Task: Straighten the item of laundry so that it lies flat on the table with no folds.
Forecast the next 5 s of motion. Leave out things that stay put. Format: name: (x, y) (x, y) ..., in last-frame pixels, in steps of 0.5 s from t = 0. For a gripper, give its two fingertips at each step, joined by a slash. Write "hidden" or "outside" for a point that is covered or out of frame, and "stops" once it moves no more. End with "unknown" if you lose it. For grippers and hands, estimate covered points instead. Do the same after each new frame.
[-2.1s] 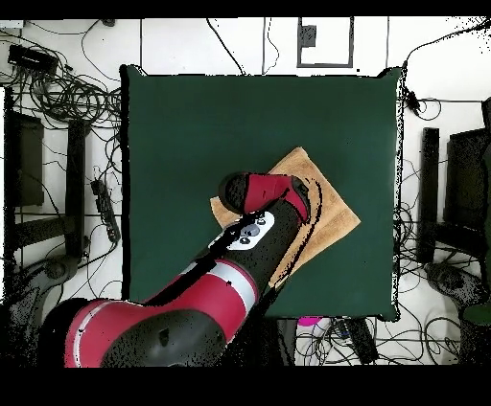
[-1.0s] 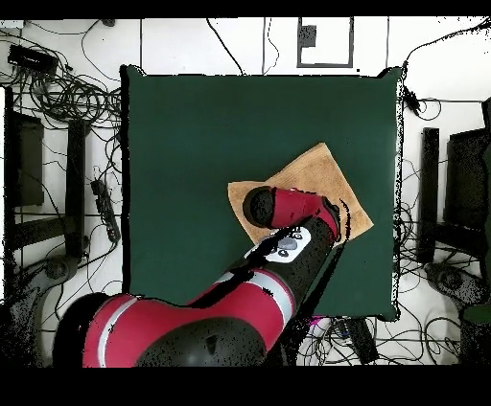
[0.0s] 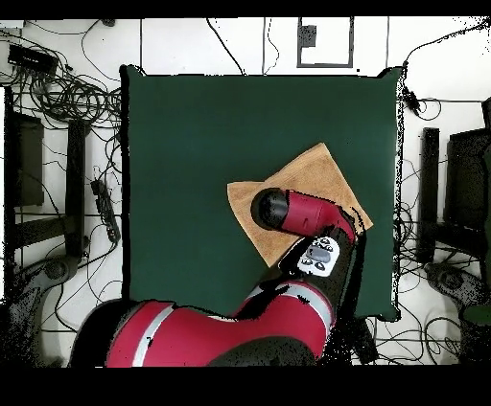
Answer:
tan towel: (300, 209) (299, 209) (299, 208) (298, 208) (298, 208) (298, 208) (298, 208) (298, 207) (298, 207) (297, 208) (299, 197)
gripper: (302, 205)/(309, 218) (295, 202)/(301, 215) (295, 202)/(301, 214) (293, 200)/(301, 212) (281, 194)/(292, 204) (283, 176)/(294, 186) (292, 161)/(302, 172) (289, 155)/(299, 165) (289, 155)/(299, 164) (294, 170)/(294, 170) (296, 160)/(296, 160)

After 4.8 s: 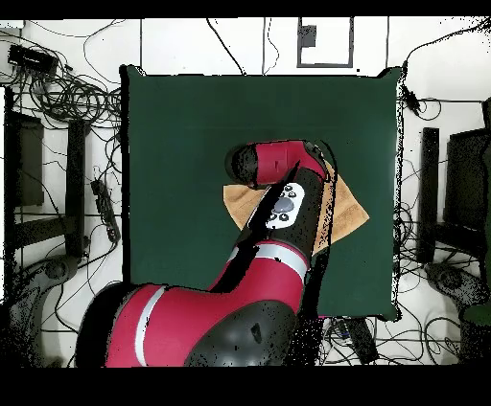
tan towel: (297, 208) (300, 187) (300, 181) (294, 181) (291, 182) (290, 174) (290, 171) (290, 175) stops
gripper: (293, 168)/(294, 168) (297, 143)/(297, 143) (289, 141)/(290, 141) (260, 148)/(271, 147) (246, 159)/(256, 156) (255, 127)/(265, 131) (258, 123)/(267, 133) (263, 142)/(272, 154) (265, 139)/(274, 151) stops

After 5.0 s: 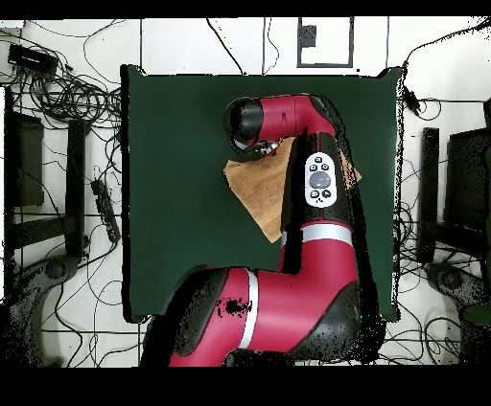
gripper: (266, 137)/(273, 148) (266, 136)/(273, 148) (265, 136)/(273, 148) (265, 136)/(273, 147) (265, 134)/(273, 146) (263, 151)/(271, 162) (265, 149)/(273, 160) (268, 128)/(276, 140) (263, 133)/(271, 144) (270, 129)/(278, 140) (276, 130)/(285, 141)

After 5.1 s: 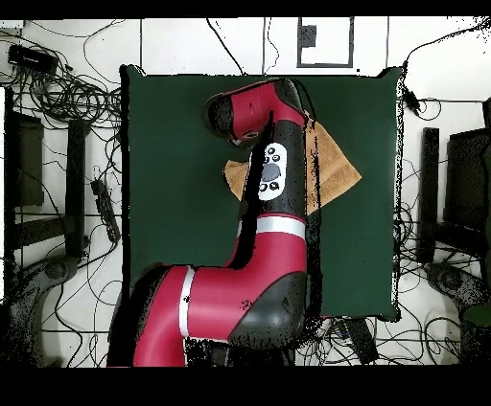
tan towel: (291, 175) (292, 176) (294, 175) (297, 171) (307, 146) (311, 136) (299, 136) (301, 129) (296, 129) stops
gripper: (279, 131)/(288, 141) (296, 138)/(304, 148) (300, 134)/(307, 144) (307, 131)/(307, 131) (317, 103)/(317, 103) (327, 90)/(327, 90) (299, 103)/(303, 103) (293, 91)/(303, 95) (288, 88)/(298, 94) (268, 87)/(280, 94) (283, 89)/(294, 97)

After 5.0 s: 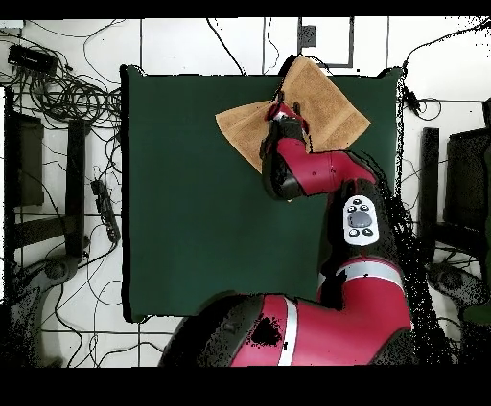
tan towel: (294, 129) (295, 131) (294, 133) (294, 134) (292, 139) (291, 149) (291, 161) (293, 166) stops
gripper: (287, 92)/(298, 101) (308, 141)/(314, 154) (309, 149)/(314, 162) (308, 150)/(313, 163) (306, 157)/(312, 170) (305, 172)/(310, 184) (305, 195)/(311, 208) (303, 214)/(309, 226) (304, 188)/(311, 200) (307, 138)/(315, 150) (310, 109)/(319, 121)

